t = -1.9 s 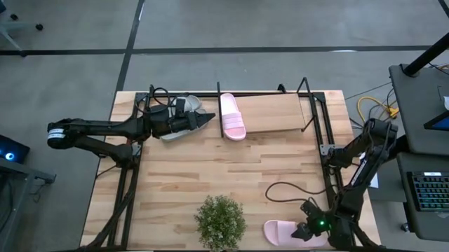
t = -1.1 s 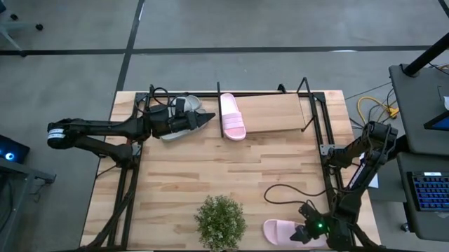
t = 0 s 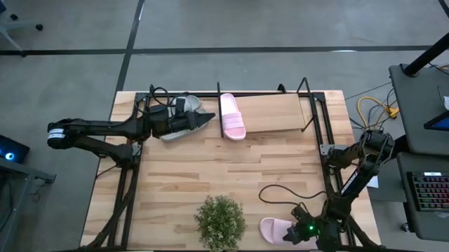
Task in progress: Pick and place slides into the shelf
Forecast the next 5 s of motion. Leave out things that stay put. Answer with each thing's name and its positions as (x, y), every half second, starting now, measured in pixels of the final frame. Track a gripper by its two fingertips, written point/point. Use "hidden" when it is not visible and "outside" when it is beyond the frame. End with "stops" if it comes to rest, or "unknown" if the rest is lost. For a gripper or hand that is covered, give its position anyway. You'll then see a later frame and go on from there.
pink slide sandal: (292, 234) (298, 214) (304, 193) (299, 184) (294, 181) (291, 190) (289, 190) (282, 189) (273, 187) (266, 185) (260, 182)
robot's left gripper: (213, 115)/(216, 114) (214, 116)/(216, 116) (215, 122)/(217, 122) (226, 136)/(229, 135) (243, 139)/(245, 137) (256, 139)/(256, 137) (255, 141)/(256, 139) (256, 139)/(257, 137) (260, 131)/(260, 129) (260, 135)/(262, 134) (268, 137)/(269, 136)
robot's right gripper: (283, 239)/(283, 239) (289, 217)/(289, 217) (301, 201)/(301, 201) (300, 192)/(300, 192) (298, 192)/(298, 192) (299, 198)/(299, 198) (299, 196)/(299, 196) (284, 196)/(284, 196) (278, 193)/(278, 193) (275, 191)/(275, 191) (271, 189)/(271, 189)

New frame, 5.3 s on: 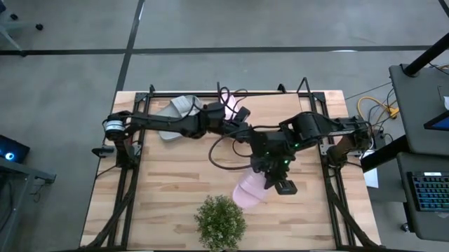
pink slide sandal: (257, 180) (257, 181) (259, 182) (260, 182) (261, 183) (261, 182) (261, 181) (261, 181) (260, 178) (258, 175) (268, 178)
robot's right gripper: (267, 188)/(267, 188) (267, 188)/(267, 188) (269, 188)/(269, 188) (270, 187)/(270, 187) (271, 188)/(271, 188) (271, 187)/(271, 187) (270, 187)/(270, 187) (271, 188)/(270, 185) (271, 190)/(268, 181) (268, 185)/(265, 176) (264, 172)/(261, 163)

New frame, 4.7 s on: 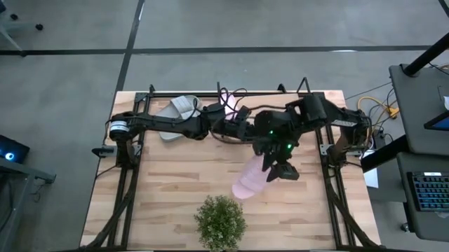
pink slide sandal: (257, 173) (276, 182) (279, 201) (282, 219) (283, 227) stops
robot's left gripper: (271, 142)/(271, 142) (271, 146)/(271, 146) (270, 146)/(270, 146) (266, 149)/(266, 149) (252, 144)/(252, 144) (231, 132)/(231, 132) (228, 129)/(228, 130) stops
robot's right gripper: (266, 177)/(263, 168) (264, 172)/(261, 163) (263, 171)/(261, 162) (257, 168)/(255, 158) (254, 166)/(251, 157) (252, 175)/(248, 165) (261, 188)/(258, 180) (271, 204)/(269, 196) (275, 212)/(275, 205) (283, 218)/(284, 211) (285, 221)/(287, 216)

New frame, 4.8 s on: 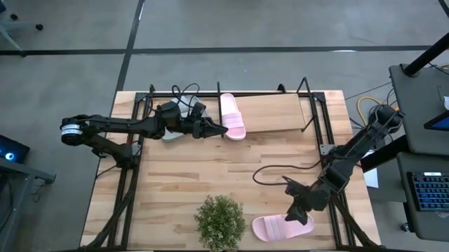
pink slide sandal: (283, 227) (283, 227) (283, 227) (284, 224) (287, 217) (290, 210) (292, 197) (293, 184) (293, 172) (283, 166) (280, 163)
robot's left gripper: (228, 130)/(227, 131) (228, 130)/(227, 131) (228, 129)/(227, 130) (228, 129)/(227, 130) (228, 128)/(226, 129) (228, 128)/(226, 129) (229, 130)/(228, 130) (230, 137)/(229, 138) (232, 149)/(231, 149) (242, 158)/(241, 158) (246, 163)/(245, 162)
robot's right gripper: (286, 220)/(287, 214) (284, 223)/(286, 218) (278, 234)/(280, 230) (280, 234)/(281, 232) (282, 233)/(282, 233) (291, 217)/(291, 217) (304, 200)/(304, 200) (305, 184)/(305, 184) (298, 178)/(298, 178) (290, 170)/(290, 170) (287, 164)/(287, 164)

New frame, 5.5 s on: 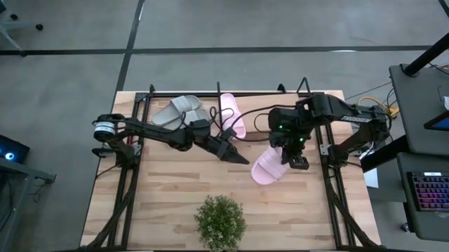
pink slide sandal: (276, 160) (276, 158) (275, 155) (276, 157) (278, 157) (278, 158) (278, 157) (277, 145) (273, 132) (267, 122) (263, 120)
robot's left gripper: (249, 164)/(248, 163) (251, 167)/(251, 167) (258, 168)/(258, 168) (263, 172)/(263, 171) (263, 171)/(263, 171) (263, 171)/(263, 171) (263, 170)/(263, 170) (264, 165)/(264, 165) (266, 153)/(266, 153) (263, 139)/(264, 139) (265, 138)/(265, 138)
robot's right gripper: (283, 163)/(283, 163) (282, 161)/(282, 161) (281, 159)/(281, 159) (281, 159)/(281, 159) (280, 159)/(280, 159) (279, 159)/(279, 159) (280, 161)/(279, 155) (282, 137)/(281, 129) (284, 127)/(283, 119) (280, 126)/(279, 118) (275, 133)/(273, 125)

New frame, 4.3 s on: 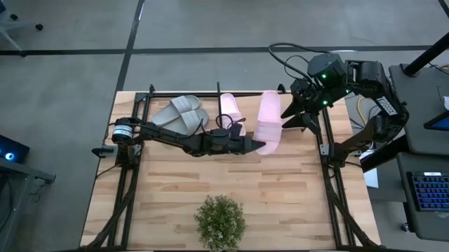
pink slide sandal: (269, 122) (265, 121) (261, 119) (259, 118) (257, 114) (256, 115) (256, 118) (253, 117) stops
robot's left gripper: (264, 143)/(265, 143) (263, 139)/(263, 139) (264, 138)/(264, 138) (262, 135)/(262, 135) (260, 130)/(260, 130) (259, 131)/(260, 131) (259, 133)/(259, 133) (257, 133)/(257, 132) (255, 132)/(255, 131) (254, 132)/(255, 130) (253, 135)/(256, 131)
robot's right gripper: (282, 127)/(281, 119) (277, 130)/(275, 122) (275, 137)/(273, 129) (273, 144)/(270, 134) (274, 148)/(271, 139) stops

